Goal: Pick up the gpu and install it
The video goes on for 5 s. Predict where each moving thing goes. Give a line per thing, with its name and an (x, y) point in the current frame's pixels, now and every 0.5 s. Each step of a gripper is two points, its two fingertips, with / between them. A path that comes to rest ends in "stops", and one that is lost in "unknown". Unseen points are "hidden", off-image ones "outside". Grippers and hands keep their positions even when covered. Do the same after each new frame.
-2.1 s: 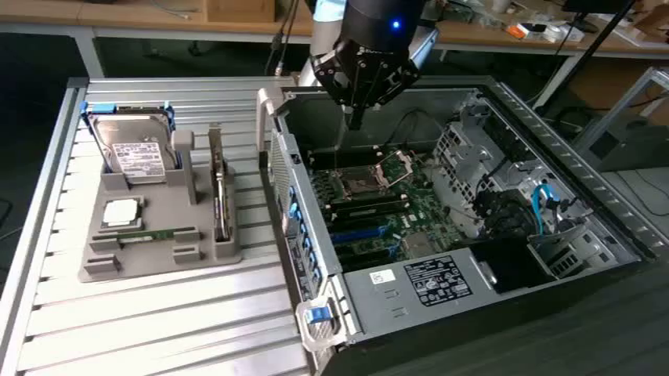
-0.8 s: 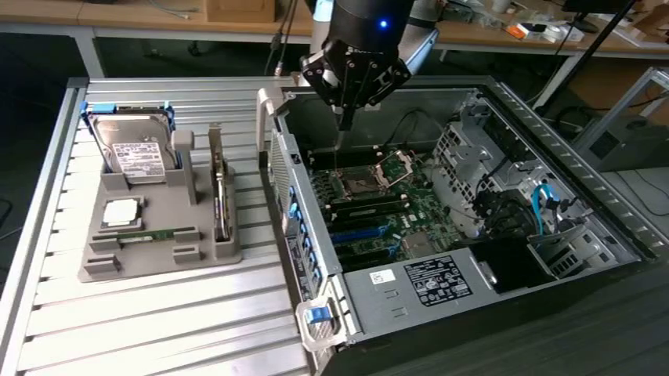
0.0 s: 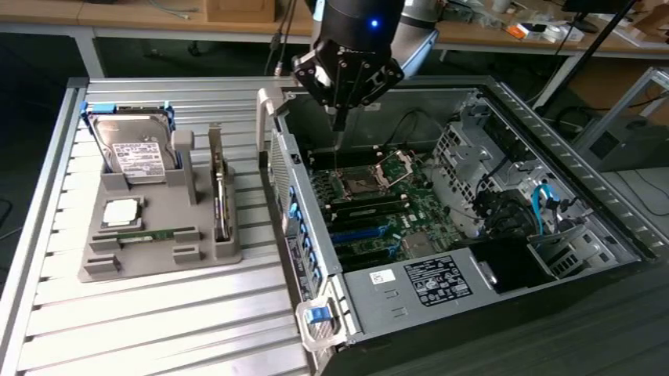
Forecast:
gripper: (337, 125)/(336, 125) (332, 125)/(331, 125) (324, 126)/(324, 126) (319, 126)/(318, 126) (314, 126)/(314, 126) (310, 126)/(309, 126) (306, 127)/(306, 127) (304, 127)/(303, 127) (299, 127)/(299, 127) stops

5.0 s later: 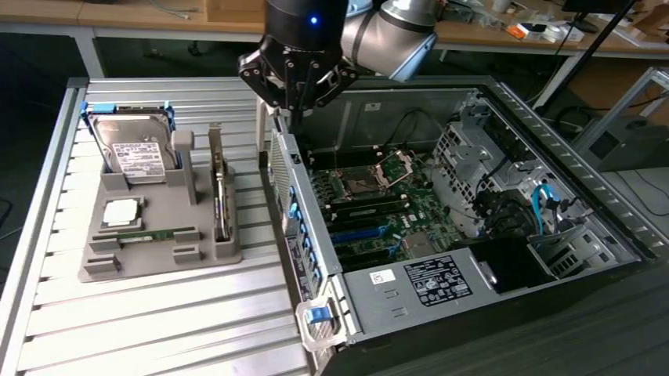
gripper: (294, 127)/(294, 127) (291, 127)/(291, 127) (287, 128)/(287, 128) (283, 128)/(283, 128) (279, 128)/(279, 128) (274, 128)/(274, 128) (271, 129)/(270, 129) (267, 129)/(267, 129) (262, 129)/(262, 129) (257, 129)/(256, 129) (251, 130)/(251, 130)

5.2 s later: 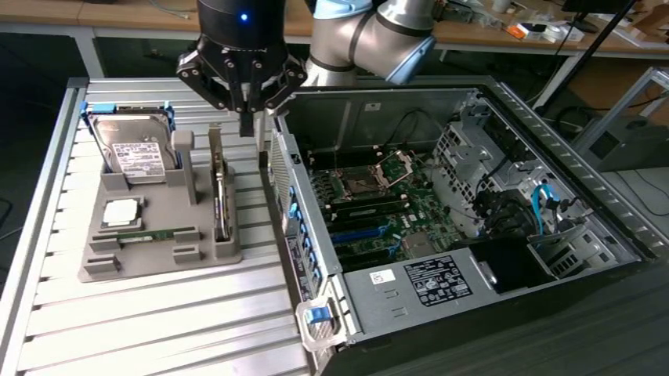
gripper: (248, 130)/(248, 130) (242, 130)/(241, 130) (235, 131)/(235, 131) (230, 131)/(229, 131) (224, 131)/(223, 131) (221, 131)/(221, 131) (221, 131)/(220, 131) (221, 131)/(220, 131) (224, 131)/(218, 132) (232, 131)/(209, 132) (238, 130)/(203, 131)

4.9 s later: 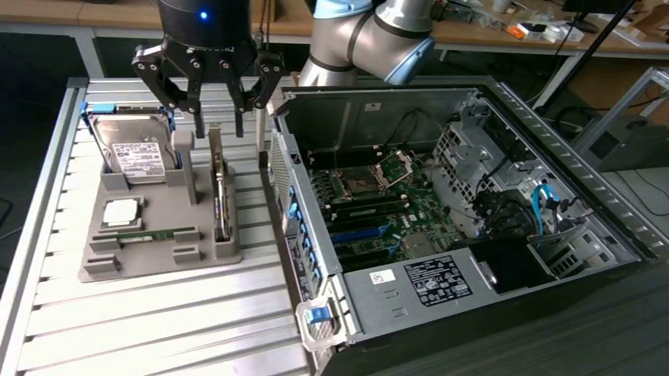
gripper: (238, 130)/(203, 131) (238, 130)/(203, 131) (237, 132)/(203, 133) (237, 135)/(202, 135) (237, 138)/(203, 138) (236, 140)/(202, 141) (236, 143)/(202, 144) (235, 144)/(202, 145) stops

